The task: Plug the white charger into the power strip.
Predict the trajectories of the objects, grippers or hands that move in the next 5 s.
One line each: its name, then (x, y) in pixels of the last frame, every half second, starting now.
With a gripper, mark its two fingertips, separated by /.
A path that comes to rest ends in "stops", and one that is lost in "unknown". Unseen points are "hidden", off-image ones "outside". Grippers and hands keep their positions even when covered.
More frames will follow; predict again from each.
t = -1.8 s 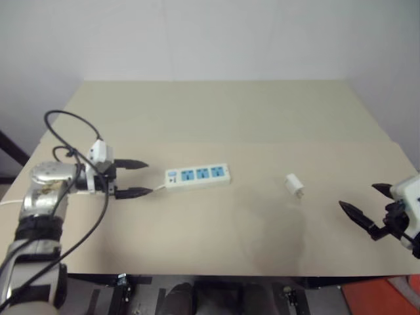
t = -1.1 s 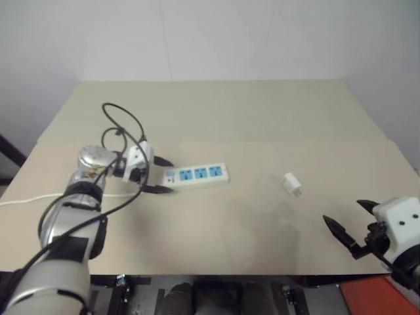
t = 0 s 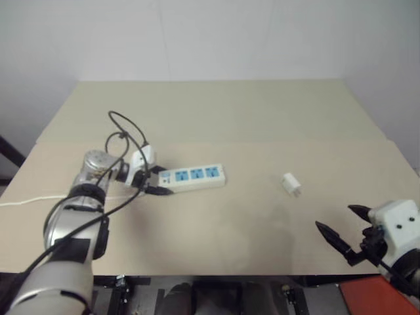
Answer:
white power strip with blue sockets: (192, 178) (193, 188) (200, 189) (196, 189) (196, 189) (196, 190) (196, 190) (197, 190) (206, 192) (211, 193) (211, 194)
left gripper: (168, 170)/(174, 192) (169, 183)/(175, 206) (185, 182)/(193, 207) (167, 182)/(173, 204) (172, 180)/(176, 203) (174, 182)/(178, 205) (174, 184)/(179, 206) (176, 185)/(181, 206) (183, 184)/(187, 206) (188, 184)/(191, 207) (188, 184)/(191, 208)
right gripper: (347, 206)/(315, 221) (310, 199)/(285, 222) (306, 198)/(283, 220) (310, 200)/(284, 222) (318, 199)/(291, 221) (320, 197)/(293, 220) (320, 196)/(293, 219) (319, 192)/(293, 214) (313, 170)/(289, 186) (302, 164)/(284, 176) (295, 169)/(279, 180)

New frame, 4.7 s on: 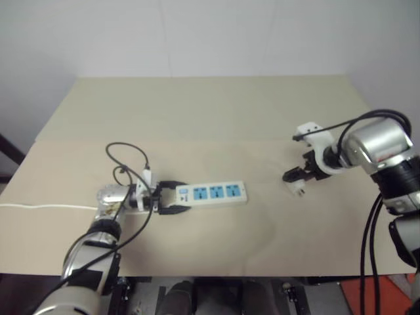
white power strip with blue sockets: (211, 194) (211, 194) (209, 194) (210, 197) (220, 207) (230, 214) stops
white charger: (293, 185) (293, 185) (296, 180) (279, 170) (240, 167) (221, 180) (215, 191) (211, 195) (213, 196) (217, 197) (218, 198)
left gripper: (188, 184)/(192, 207) (188, 184)/(191, 208) (185, 184)/(188, 208) (187, 187)/(189, 211) (197, 194)/(198, 219) (205, 199)/(205, 224) stops
right gripper: (297, 167)/(282, 179) (293, 171)/(278, 180) (293, 169)/(281, 178) (275, 159)/(266, 168) (237, 153)/(230, 163) (217, 167)/(211, 177) (210, 179)/(206, 190) (206, 185)/(203, 195) (207, 186)/(205, 196) (212, 188)/(209, 198) (214, 188)/(211, 199)

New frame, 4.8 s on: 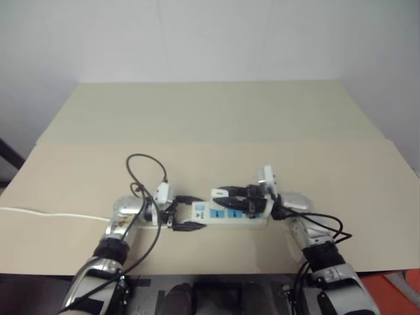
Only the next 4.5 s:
left gripper: (205, 201)/(207, 226) (203, 200)/(206, 225) (202, 199)/(205, 224) (202, 200)/(205, 225) (202, 201)/(204, 225) (202, 201)/(204, 225) (204, 200)/(206, 226) (207, 198)/(209, 227) (182, 191)/(179, 223) (157, 181)/(153, 213)
right gripper: (215, 188)/(212, 199) (213, 188)/(209, 200) (210, 188)/(207, 200) (210, 188)/(207, 201) (210, 189)/(207, 202) (211, 189)/(208, 204) (221, 185)/(217, 209) (232, 188)/(230, 215) (257, 190)/(253, 218) (303, 193)/(299, 225)

